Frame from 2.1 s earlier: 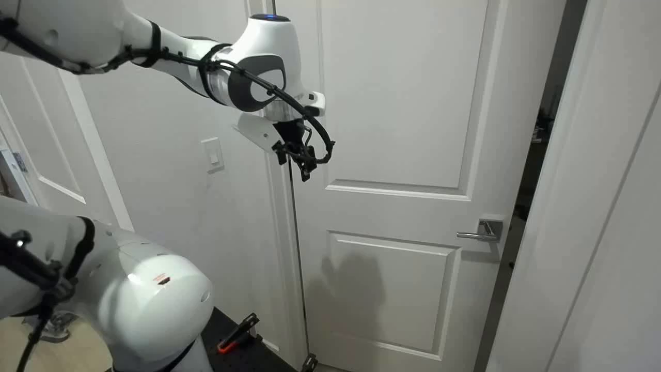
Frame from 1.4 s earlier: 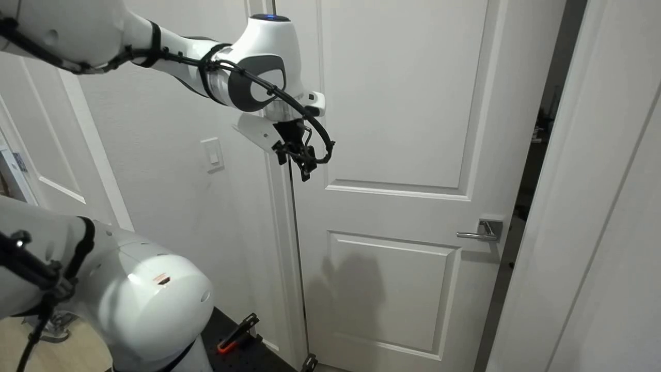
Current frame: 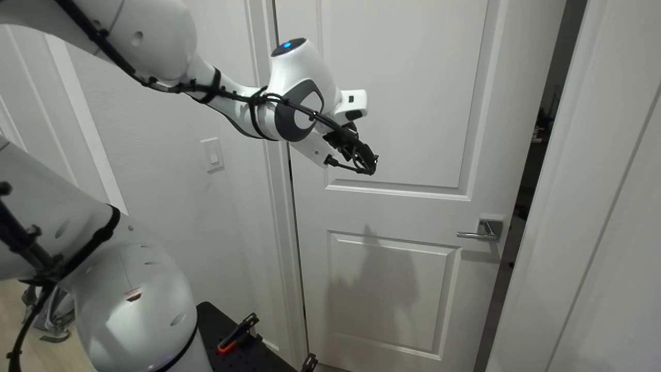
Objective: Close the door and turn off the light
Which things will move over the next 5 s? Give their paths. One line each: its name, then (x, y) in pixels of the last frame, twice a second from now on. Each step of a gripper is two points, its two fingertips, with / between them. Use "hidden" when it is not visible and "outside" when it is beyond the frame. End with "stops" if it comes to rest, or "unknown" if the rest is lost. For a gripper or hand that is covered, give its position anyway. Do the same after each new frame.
gripper: (373, 171)/(351, 159) (398, 186)/(378, 172) (422, 192)/(401, 177) (452, 190)/(429, 175) (456, 193)/(436, 177) (443, 211)/(426, 196) (448, 233)/(432, 219) (462, 236)/(444, 223) (467, 238)/(451, 224) (468, 246)/(452, 231) (473, 240)/(463, 230)

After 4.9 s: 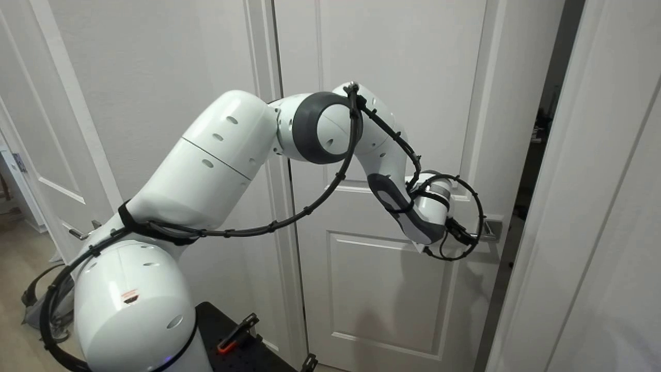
gripper: (472, 242)/(461, 230) (475, 235)/(473, 233) (481, 244)/(478, 242) (484, 255)/(473, 242) (479, 228)/(463, 212) (464, 223)/(448, 208) (458, 246)/(443, 230) (464, 242)/(449, 226) (469, 233)/(458, 222) (473, 231)/(471, 228) (477, 238)/(477, 238)

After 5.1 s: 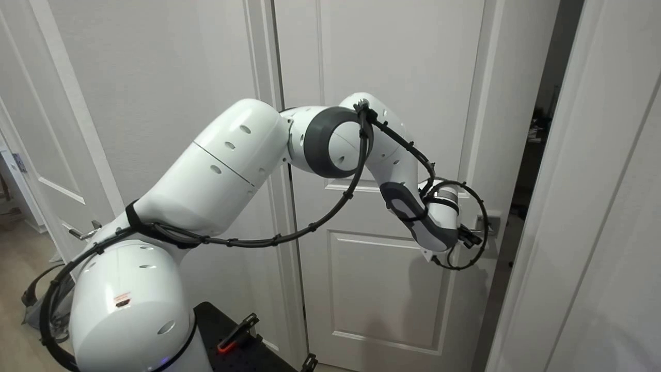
gripper: (476, 241)/(476, 241) (461, 231)/(460, 230) (442, 221)/(430, 213) (436, 221)/(420, 211) (448, 214)/(431, 200) (465, 226)/(449, 211) (474, 238)/(460, 221) (478, 246)/(468, 231) (482, 239)/(478, 234) (483, 244)/(480, 240) (483, 255)/(480, 251)

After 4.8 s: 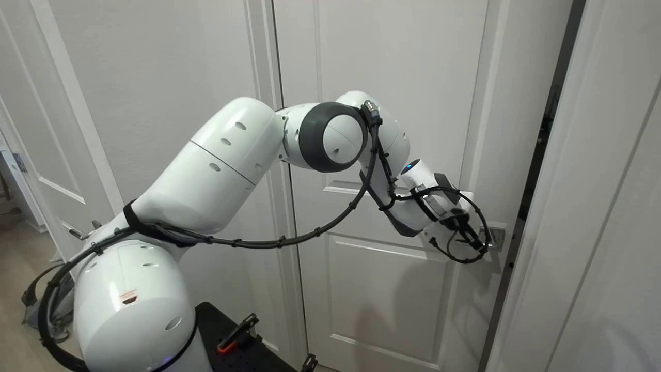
gripper: (484, 250)/(481, 246) (483, 262)/(480, 259) (480, 275)/(477, 270) (480, 278)/(476, 273) (537, 275)/(517, 256) (554, 271)/(518, 246) (506, 242)/(474, 221) (480, 217)/(446, 197) (467, 213)/(429, 193) (469, 211)/(430, 191) (421, 203)/(391, 183)

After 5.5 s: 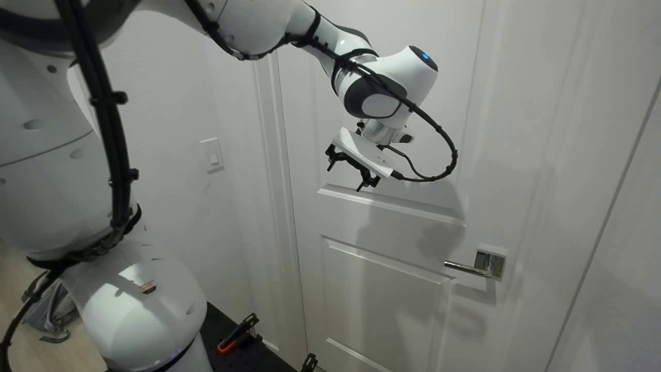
gripper: (357, 188)/(331, 171) (313, 183)/(286, 166) (279, 174)/(253, 159) (258, 164)/(235, 157) (242, 139)/(217, 137) (222, 119)/(194, 119) (221, 122)/(192, 125) (212, 128)/(197, 130) (202, 133)/(202, 133) (207, 145)/(206, 145) (213, 150)/(213, 150)

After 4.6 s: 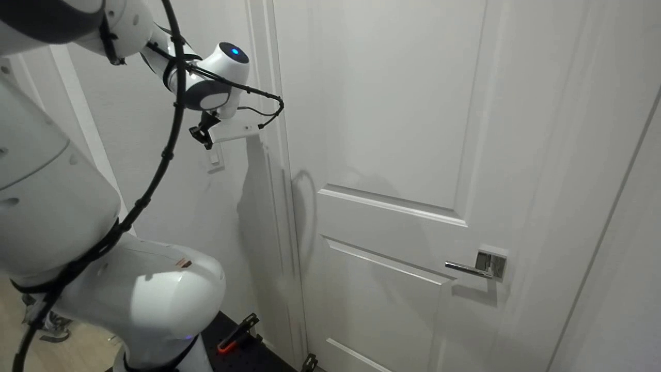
gripper: (208, 147)/(208, 147) (214, 150)/(214, 150) (215, 152)/(215, 152) (217, 155)/(217, 155) (219, 157)/(219, 157) (221, 158)/(221, 158) (222, 163)/(222, 163) stops

